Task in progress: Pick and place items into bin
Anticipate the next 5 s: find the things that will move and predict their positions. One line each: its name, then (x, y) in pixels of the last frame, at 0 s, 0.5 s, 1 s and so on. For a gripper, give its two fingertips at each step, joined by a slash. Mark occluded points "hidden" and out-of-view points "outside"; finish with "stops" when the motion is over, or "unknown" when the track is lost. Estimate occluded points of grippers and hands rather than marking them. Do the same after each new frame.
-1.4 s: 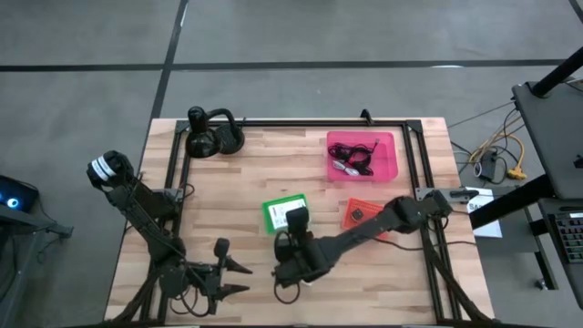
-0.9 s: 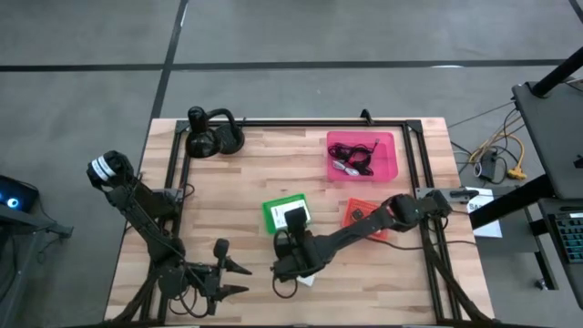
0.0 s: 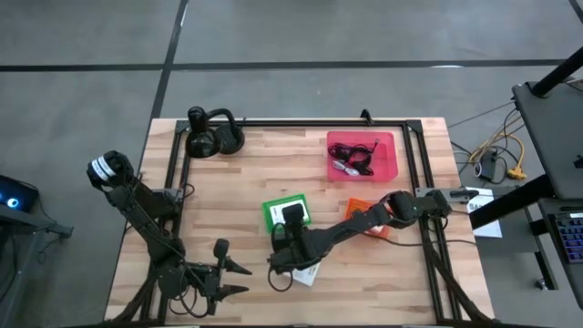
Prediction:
robot's left gripper: (251, 275)/(248, 289) (251, 275)/(248, 289) (250, 275)/(248, 288) (250, 275)/(248, 288) (250, 275)/(248, 288) (251, 275)/(249, 289) (260, 273)/(258, 284) (277, 276)/(275, 285) (283, 277)/(279, 284) (286, 272)/(281, 279) (288, 270)/(284, 277)
robot's right gripper: (291, 223)/(290, 220) (291, 224)/(290, 217) (297, 228)/(297, 223) (323, 273)/(323, 273) (323, 276)/(323, 276) (312, 278)/(312, 278) (311, 277)/(310, 277) (309, 277)/(309, 277) (308, 277)/(308, 277) (307, 277)/(307, 277) (303, 279)/(303, 279)

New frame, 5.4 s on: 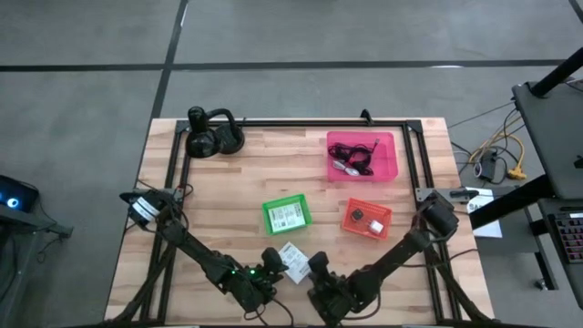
white labeled flat box: (294, 262) (294, 262) (292, 265) (290, 266) (288, 267) (287, 268) (288, 267) (288, 267) (288, 266) (289, 257) (294, 240)
robot's left gripper: (287, 269)/(282, 276) (286, 268)/(281, 276) (286, 269)/(281, 276) (284, 269)/(279, 276) (282, 267)/(276, 273) (286, 266)/(280, 271) (286, 268)/(284, 270) (286, 269)/(285, 271) (286, 269)/(285, 271) (287, 262)/(286, 264) (297, 242)/(297, 244)
robot's right gripper: (308, 275)/(308, 275) (311, 253)/(311, 253) (308, 260)/(308, 260) (305, 264)/(305, 264) (303, 267)/(303, 267) (301, 269)/(301, 269) (301, 268)/(301, 268) (302, 268)/(302, 268) (311, 259)/(311, 257) (324, 259)/(324, 257) (328, 258)/(328, 257)

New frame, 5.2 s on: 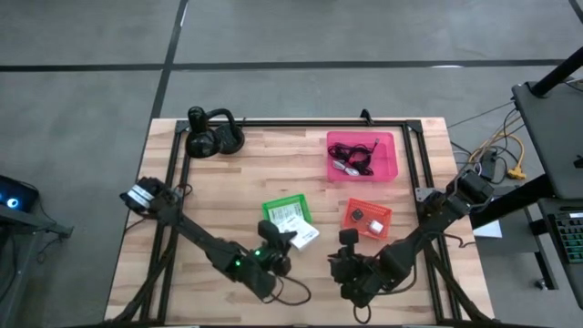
white labeled flat box: (297, 232) (294, 226) (290, 221) (288, 216) stops
robot's left gripper: (296, 232)/(297, 235) (289, 214)/(290, 216) (287, 212)/(288, 215) (287, 212)/(288, 215) (286, 208)/(288, 217) (288, 207)/(290, 217) (287, 213)/(289, 224) (275, 227)/(277, 239) (258, 253)/(257, 256) (259, 198)/(259, 198) (245, 188)/(245, 188)
robot's right gripper: (328, 258)/(328, 256) (328, 258)/(328, 256) (329, 258)/(329, 256) (329, 257)/(329, 256) (329, 257)/(329, 256) (329, 257)/(329, 256) (329, 258)/(329, 256) (329, 257)/(329, 255) (334, 253)/(335, 251) (333, 232)/(333, 231) (333, 230)/(334, 229)

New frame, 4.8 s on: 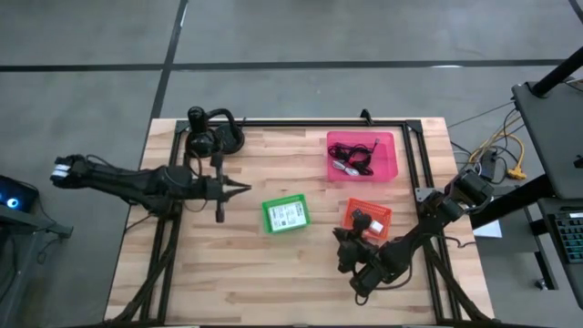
robot's left gripper: (251, 186)/(251, 186) (237, 190)/(237, 190) (228, 189)/(228, 189) (229, 190)/(229, 190) (229, 191)/(229, 191) (229, 188)/(229, 188) (229, 191)/(229, 191) (231, 195)/(231, 195) stops
robot's right gripper: (333, 230)/(334, 229) (333, 230)/(334, 229) (336, 227)/(337, 226) (315, 259)/(315, 259) (328, 195)/(328, 195) (359, 194)/(359, 194) (368, 197)/(368, 197) stops

